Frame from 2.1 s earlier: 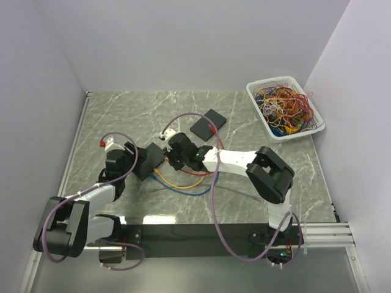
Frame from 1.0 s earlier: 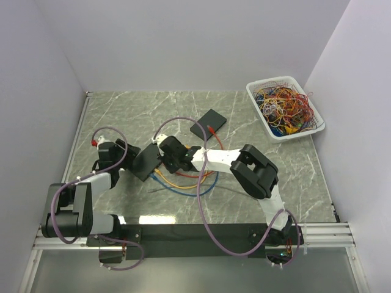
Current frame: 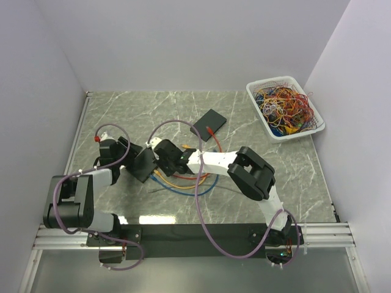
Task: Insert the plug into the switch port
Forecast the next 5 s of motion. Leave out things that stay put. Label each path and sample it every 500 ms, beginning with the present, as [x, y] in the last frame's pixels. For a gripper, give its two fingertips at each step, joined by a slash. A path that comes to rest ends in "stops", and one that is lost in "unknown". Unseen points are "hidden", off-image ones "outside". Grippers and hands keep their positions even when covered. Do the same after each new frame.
red ethernet cable: [199, 161] [199, 161] [198, 161] [198, 161] [198, 161] [198, 161] [198, 161] [197, 161] [197, 161] [197, 161] [193, 153]
robot's left gripper: [134, 154]/[141, 147] [137, 153]/[143, 147] [139, 152]/[145, 146] [140, 151]/[145, 146] [140, 151]/[146, 145] [141, 151]/[147, 145] [142, 150]/[148, 145] stops

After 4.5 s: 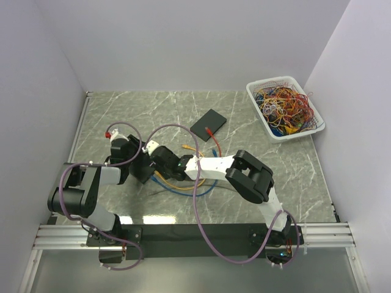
black network switch: [145, 164] [143, 159] [142, 153] [140, 147] [140, 145] [140, 145] [140, 145] [135, 144] [120, 142] [107, 141] [106, 141]
red ethernet cable: [197, 161] [193, 153] [188, 144] [182, 137] [180, 135] [180, 135] [180, 135] [175, 134] [161, 132] [148, 130] [148, 130]
yellow ethernet cable: [186, 172] [183, 164] [181, 157] [178, 149] [177, 147] [177, 147] [177, 147] [172, 146] [157, 143] [145, 141] [145, 141]
blue ethernet cable: [192, 181] [191, 175] [190, 169] [188, 162] [188, 160] [188, 160] [188, 160] [183, 159] [169, 158] [157, 156] [156, 156]
robot's left gripper: [144, 149]/[150, 145] [144, 149]/[149, 144] [146, 148]/[151, 144] [152, 150]/[155, 146] [154, 152]/[159, 147] [154, 152]/[160, 147] [153, 136]/[157, 132] [157, 143]/[161, 140] [133, 139]/[137, 135] [122, 138]/[127, 133] [124, 128]/[130, 122]
robot's right gripper: [164, 170]/[165, 169] [164, 168]/[164, 167] [163, 162]/[164, 161] [157, 149]/[158, 149] [158, 144]/[167, 137] [168, 129]/[180, 122] [190, 138]/[203, 133] [193, 139]/[205, 134] [191, 141]/[203, 136] [189, 147]/[200, 143] [196, 142]/[209, 139]

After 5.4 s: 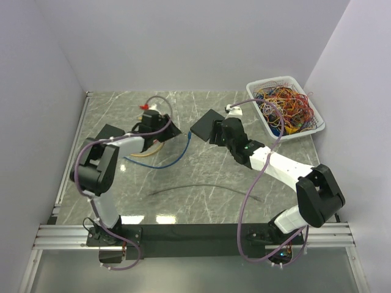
black network switch: [208, 125] [208, 125] [208, 125] [208, 125] [208, 125] [208, 125] [208, 125] [205, 127] [191, 137] [184, 144] [183, 149]
blue ethernet cable: [156, 156] [156, 156] [156, 156] [156, 156] [155, 156] [149, 154] [151, 154] [151, 154] [147, 154] [144, 154] [142, 154]
robot's left gripper: [172, 135]/[180, 132] [188, 142]/[196, 140] [188, 143]/[195, 141] [196, 142]/[202, 142] [190, 143]/[196, 142] [171, 137]/[176, 134] [179, 141]/[185, 139] [187, 145]/[193, 143] [184, 151]/[189, 149] [172, 166]/[177, 164] [160, 166]/[166, 163]
robot's right gripper: [211, 134]/[223, 134] [210, 134]/[222, 135] [210, 134]/[222, 135] [210, 134]/[221, 135] [209, 135]/[221, 136] [209, 128]/[221, 130] [214, 112]/[224, 115] [209, 116]/[217, 120] [193, 122]/[202, 124] [179, 137]/[188, 136] [186, 146]/[196, 145]

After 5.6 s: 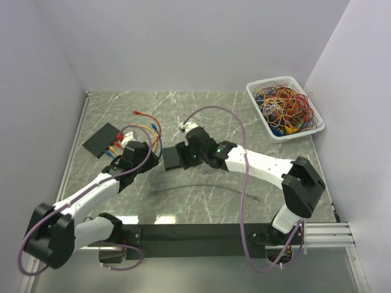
grey ethernet cable: [205, 189] [205, 189] [205, 189] [205, 189] [205, 191] [210, 199] [227, 186] [236, 182] [235, 180] [232, 179] [230, 178]
robot's left gripper: [148, 163]/[157, 158] [129, 162]/[141, 155] [118, 167]/[130, 157] [113, 170]/[124, 158] [113, 168]/[124, 157] [113, 168]/[124, 157] [117, 166]/[127, 156] [143, 168]/[156, 162] [154, 164]/[167, 159] [165, 167]/[178, 163] [167, 176]/[179, 172]
robot's right gripper: [181, 163]/[192, 157] [165, 196]/[172, 186] [160, 197]/[165, 185] [154, 198]/[159, 186] [152, 196]/[154, 193] [154, 194]/[155, 193] [182, 154]/[184, 153] [205, 144]/[206, 143] [204, 142]/[206, 142] [199, 146]/[201, 146] [184, 143]/[185, 143]

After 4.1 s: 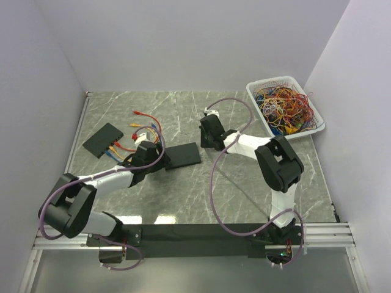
black network switch: [181, 156] [178, 158] [174, 159] [170, 161] stops
grey ethernet cable: [234, 179] [232, 179] [229, 178] [228, 178] [233, 183] [231, 189] [228, 193] [226, 195] [225, 195] stops
robot's left gripper: [157, 164]/[169, 159] [167, 170]/[180, 165] [165, 179]/[177, 174] [157, 177]/[171, 171] [149, 155]/[163, 150] [152, 152]/[164, 148] [155, 150]/[167, 147] [156, 152]/[167, 149] [158, 152]/[168, 149] stops
robot's right gripper: [203, 143]/[204, 142] [197, 146]/[198, 146] [183, 145]/[184, 144] [198, 136]/[199, 136] [199, 151]/[200, 151] [195, 164]/[196, 164] [190, 171]/[192, 170] [187, 175]/[188, 174] [185, 176]/[186, 175] [181, 176]/[182, 175] [180, 177]/[182, 176]

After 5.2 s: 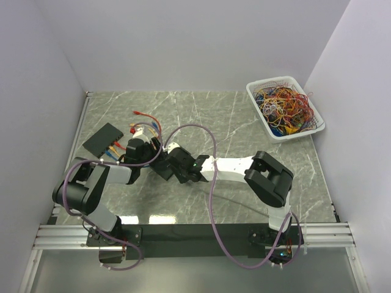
black network switch: [170, 161] [170, 161] [170, 161] [170, 161] [171, 160] [171, 159] [173, 157] [174, 155] [176, 153] [177, 151] [174, 147]
grey ethernet cable: [222, 197] [222, 197] [222, 197] [222, 196] [221, 196] [221, 196] [222, 194] [223, 193] [228, 191] [228, 189] [224, 184]
robot's left gripper: [160, 153]/[169, 151] [160, 153]/[169, 150] [161, 153]/[169, 150] [161, 153]/[170, 150] [161, 152]/[170, 150] [162, 151]/[171, 149] [164, 151]/[173, 149] [166, 149]/[174, 148] [169, 147]/[177, 147] [170, 146]/[178, 146] [165, 143]/[175, 142]
robot's right gripper: [181, 177]/[182, 176] [181, 176]/[182, 175] [181, 175]/[182, 175] [180, 174]/[181, 173] [180, 175]/[181, 174] [181, 173]/[182, 172] [183, 171]/[184, 170] [184, 169]/[185, 169] [186, 165]/[187, 164] [186, 163]/[187, 162] [183, 156]/[184, 155]

